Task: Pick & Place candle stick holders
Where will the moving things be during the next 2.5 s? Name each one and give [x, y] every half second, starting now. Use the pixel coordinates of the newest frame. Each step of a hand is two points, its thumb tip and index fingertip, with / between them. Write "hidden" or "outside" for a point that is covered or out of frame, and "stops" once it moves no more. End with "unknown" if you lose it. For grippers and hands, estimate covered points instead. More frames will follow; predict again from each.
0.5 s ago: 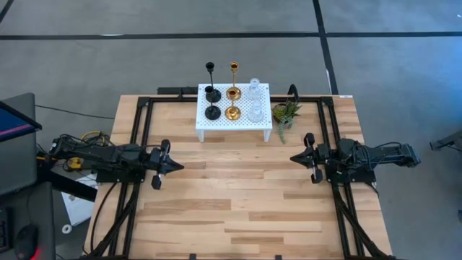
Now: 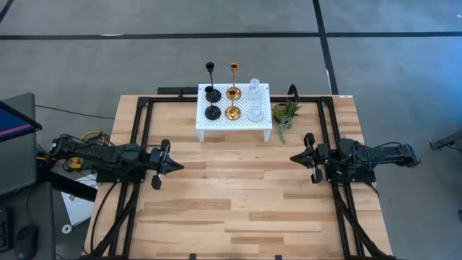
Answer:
human hand: outside [2, 243]/[12, 236] [9, 249]/[20, 234] [10, 254]/[21, 234] [10, 256]/[20, 235] [12, 257]/[26, 235]

